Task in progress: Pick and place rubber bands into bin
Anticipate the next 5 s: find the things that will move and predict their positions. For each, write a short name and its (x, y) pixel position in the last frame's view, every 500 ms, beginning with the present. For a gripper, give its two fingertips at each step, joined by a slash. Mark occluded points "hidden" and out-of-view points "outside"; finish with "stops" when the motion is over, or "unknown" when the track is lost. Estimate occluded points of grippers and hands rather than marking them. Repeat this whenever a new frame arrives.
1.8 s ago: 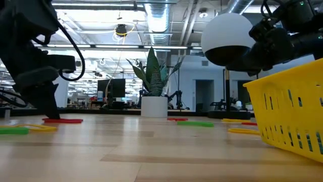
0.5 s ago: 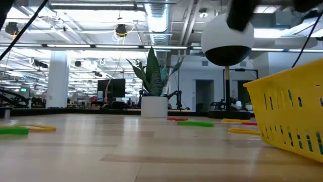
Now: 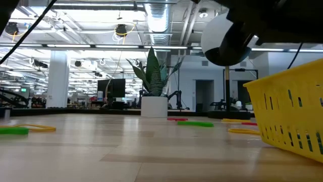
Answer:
red rubber band: (253, 124) (253, 124) (253, 124) (253, 124) (254, 124) (261, 106) (295, 39) (320, 56) hidden hidden hidden
robot's left gripper: outside outside outside (123, 22)/(124, 20) (121, 50)/(122, 45) (128, 32)/(129, 27) (126, 36)/(127, 31) (125, 41)/(125, 36) (124, 44)/(125, 39) (123, 44)/(125, 40) (125, 47)/(126, 43)
robot's right gripper: outside (279, 55)/(276, 59) (276, 106)/(276, 108) (267, 114)/(268, 115) (273, 126)/(274, 125) (268, 113)/(268, 113) outside outside outside/(310, 7) (202, 75)/(201, 75) (185, 90)/(186, 90)

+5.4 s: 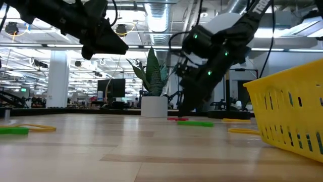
red rubber band: (178, 119) (175, 120) (175, 120) (175, 120) (175, 120) (174, 120) (187, 82) (263, 31) hidden hidden hidden
robot's left gripper: (126, 52)/(128, 49) (124, 56)/(126, 53) (124, 56)/(126, 53) (124, 57)/(126, 54) (124, 57)/(126, 54) (124, 57)/(126, 54) (121, 61)/(123, 58) (122, 60)/(124, 58) (122, 61)/(124, 58) (120, 58)/(122, 55) (120, 58)/(121, 54)
robot's right gripper: (178, 115)/(180, 115) (175, 119)/(176, 119) (174, 117)/(175, 117) (173, 117)/(174, 116) (175, 118)/(175, 118) (176, 126)/(177, 125) (178, 94)/(178, 94) outside outside outside outside

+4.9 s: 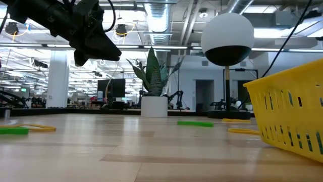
red rubber band: hidden hidden hidden hidden hidden (309, 48) (301, 89) (299, 99) stops
robot's right gripper: outside outside outside outside outside outside outside outside (250, 68)/(250, 68) (231, 97)/(231, 97) (225, 119)/(225, 119)

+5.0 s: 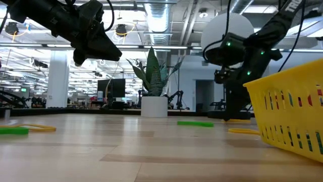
red rubber band: (299, 99) (299, 99) (299, 99) (299, 99) (299, 99) (299, 100) (300, 106) stops
yellow rubber band: (236, 120) (256, 83) (275, 45) (288, 54) hidden hidden hidden hidden hidden hidden hidden
yellow rubber band: (28, 128) (28, 128) (28, 128) (28, 128) (28, 128) (28, 128) (28, 128) (28, 128) (33, 126) (38, 125) (42, 123)
robot's left gripper: (120, 58)/(122, 55) (120, 58)/(122, 55) (120, 58)/(122, 55) (120, 58)/(122, 55) (120, 58)/(122, 55) (119, 60)/(120, 56) (78, 64)/(74, 58) (35, 87)/(28, 83) (16, 132)/(5, 133) (44, 126)/(40, 127) (60, 134)/(59, 134)
robot's right gripper: (225, 119)/(225, 119) (222, 119)/(222, 119) (255, 40)/(255, 40) outside outside outside outside (298, 15)/(283, 26) (299, 21)/(285, 32) (299, 22)/(284, 32) (299, 25)/(285, 35)

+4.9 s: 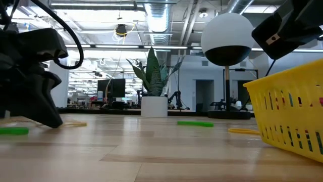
yellow rubber band: (42, 123) (43, 121) (41, 120) (41, 118) (103, 66) (204, 31) (283, 24) (288, 25) (320, 56) hidden hidden
robot's left gripper: (58, 134)/(57, 135) (71, 122)/(71, 122) (76, 117)/(74, 121) (85, 116)/(85, 116) (119, 62)/(119, 62) outside outside outside outside outside outside
robot's right gripper: (299, 25)/(285, 35) (299, 25)/(285, 35) (299, 25)/(285, 35) (300, 25)/(285, 35) (301, 23)/(287, 33) outside (302, 44)/(296, 48) (291, 62)/(286, 65) (296, 65)/(290, 68) (296, 66)/(290, 68) (291, 75)/(286, 77)

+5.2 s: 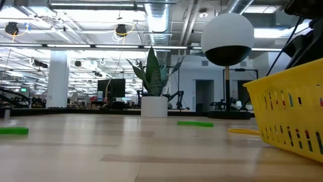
yellow rubber band: hidden hidden hidden hidden hidden (140, 104) (245, 43) (315, 36) hidden hidden hidden
robot's left gripper: outside outside outside outside outside (127, 4)/(127, 4) outside outside outside (273, 22)/(285, 14) outside
robot's right gripper: (289, 75)/(284, 77) (289, 75)/(284, 77) (276, 77)/(271, 77) (269, 86)/(265, 87) (269, 85)/(264, 86) (311, 79)/(303, 84) outside (312, 78)/(309, 83) (312, 78)/(309, 82) (307, 79)/(302, 82) (285, 109)/(281, 109)

